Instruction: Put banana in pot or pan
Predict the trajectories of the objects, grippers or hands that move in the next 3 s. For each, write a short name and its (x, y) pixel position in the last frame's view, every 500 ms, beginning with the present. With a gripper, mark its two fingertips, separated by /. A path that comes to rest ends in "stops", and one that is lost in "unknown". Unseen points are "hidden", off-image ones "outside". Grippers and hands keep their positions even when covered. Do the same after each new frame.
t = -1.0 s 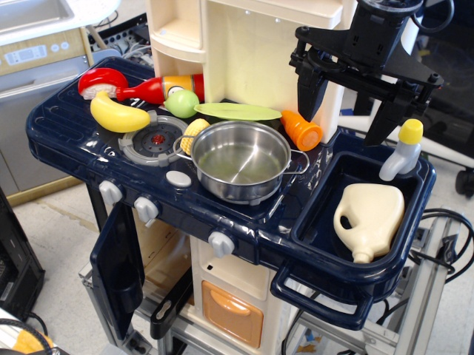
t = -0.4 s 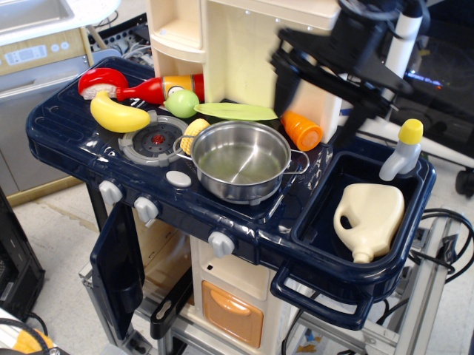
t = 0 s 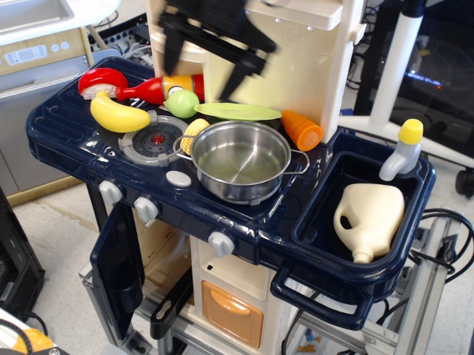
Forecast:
yellow toy banana: (117, 116) (117, 116) (117, 116) (115, 118) (109, 124) (128, 114) (183, 95)
black robot gripper: (169, 74)/(223, 100) (103, 71)/(156, 76) (76, 93)/(125, 87) (75, 117)/(122, 111) (85, 130)/(121, 122) (101, 120)/(136, 111) (153, 99)/(188, 87)

